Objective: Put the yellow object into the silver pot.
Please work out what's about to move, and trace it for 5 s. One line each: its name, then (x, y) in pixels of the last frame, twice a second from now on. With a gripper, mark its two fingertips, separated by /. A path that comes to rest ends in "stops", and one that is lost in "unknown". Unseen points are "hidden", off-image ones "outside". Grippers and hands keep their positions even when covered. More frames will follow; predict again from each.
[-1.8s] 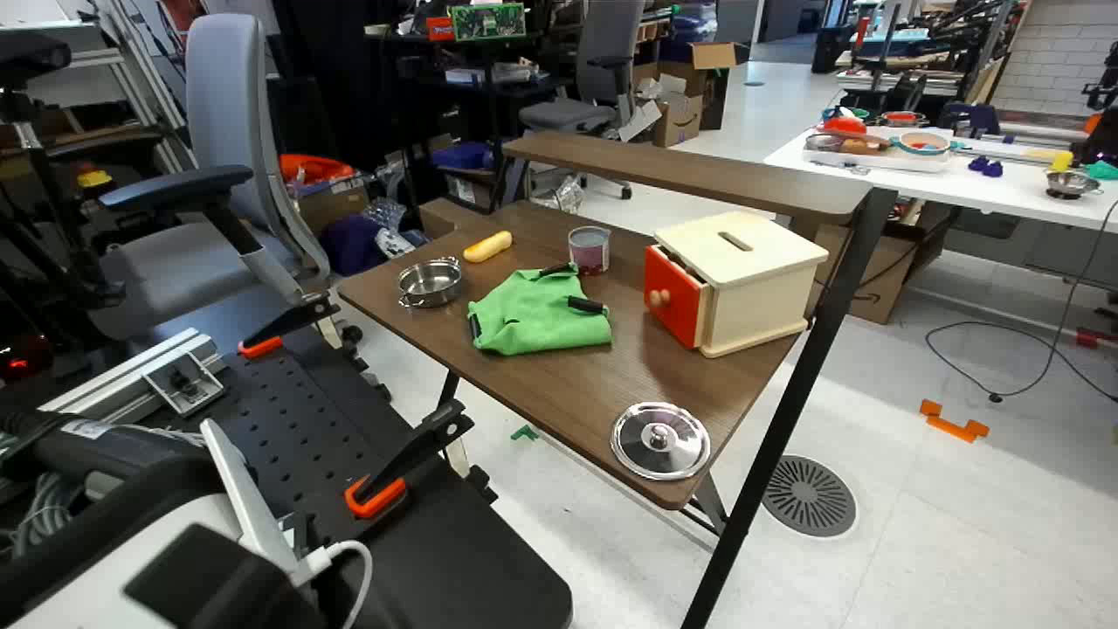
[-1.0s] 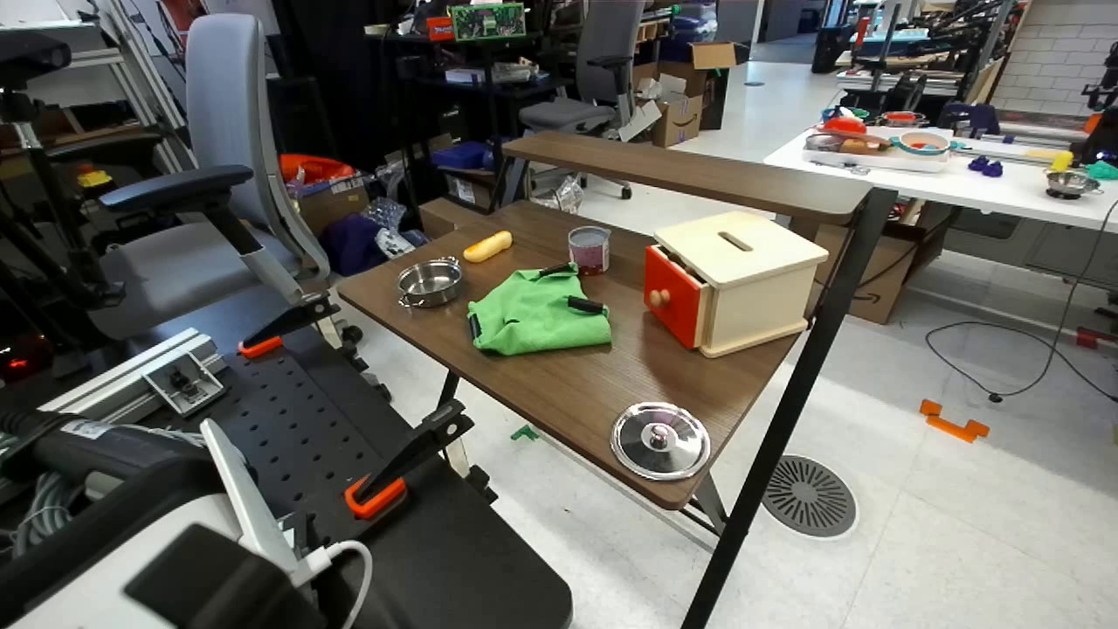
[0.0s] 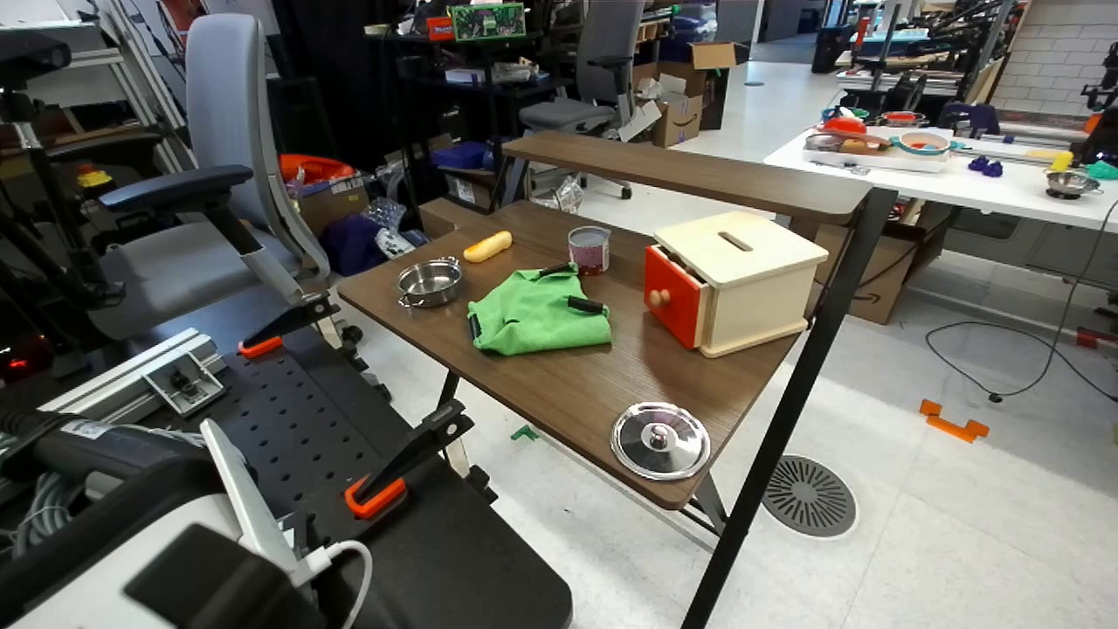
gripper: outside (410, 42)/(345, 38) (442, 168)/(395, 159) (470, 221)/(434, 209) (488, 228)/(459, 214) (497, 243)/(471, 227) (492, 246)/(473, 235) (487, 243)/(481, 240) (489, 251)/(468, 241) (485, 267)/(458, 253) (479, 262)/(467, 256)

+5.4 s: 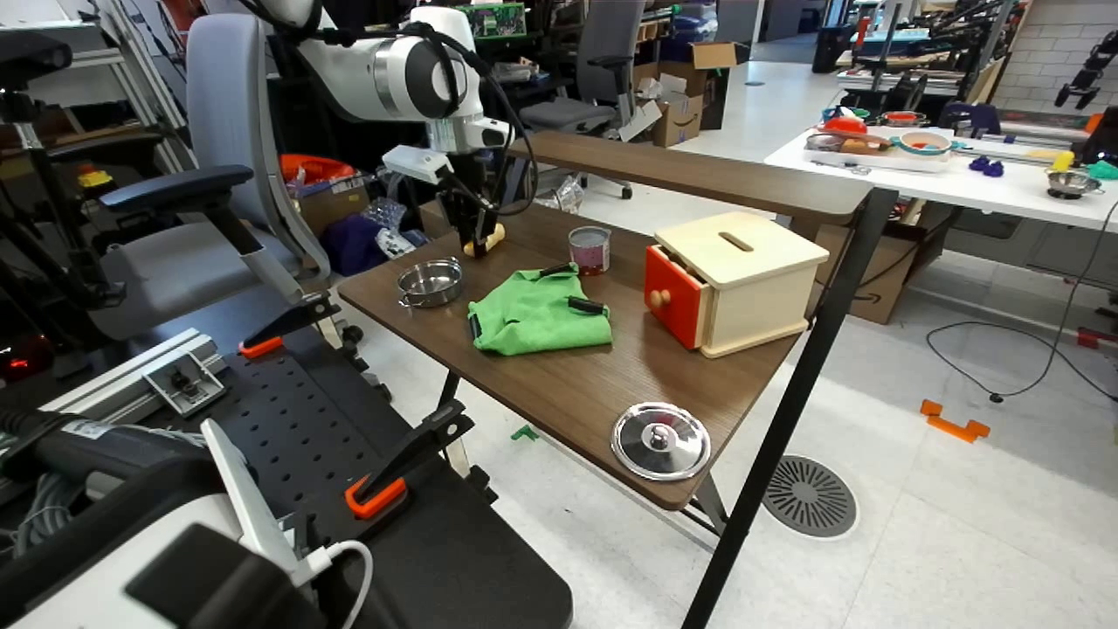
yellow bread-shaped toy: (484, 241) (464, 192) (419, 205) (409, 238) (425, 257) (433, 262) (438, 259) (442, 256) (437, 248) (430, 251) (427, 262)
gripper: (482, 255)/(470, 250) (467, 204)/(452, 201) (420, 215)/(402, 214) (410, 254)/(392, 254) (429, 271)/(411, 271) (436, 276)/(419, 276) (447, 274)/(431, 274) (446, 269)/(430, 270) (443, 261)/(427, 261) (431, 265)/(416, 264) (429, 275)/(414, 274)

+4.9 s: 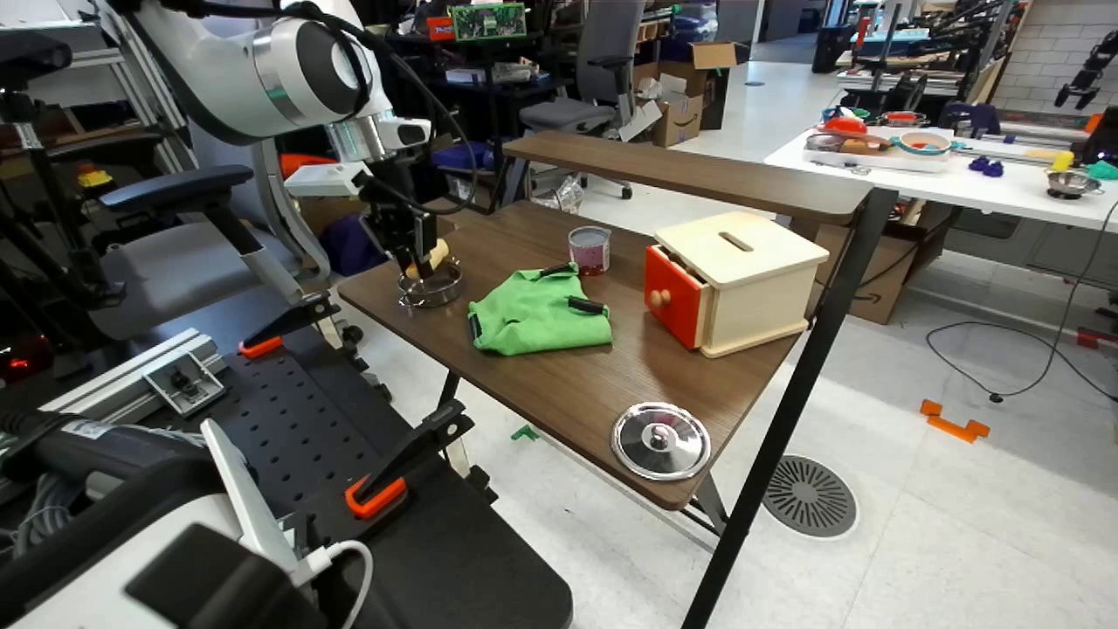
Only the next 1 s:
gripper: (429, 275)/(413, 273) (437, 276)/(405, 273) (450, 242)/(412, 238)

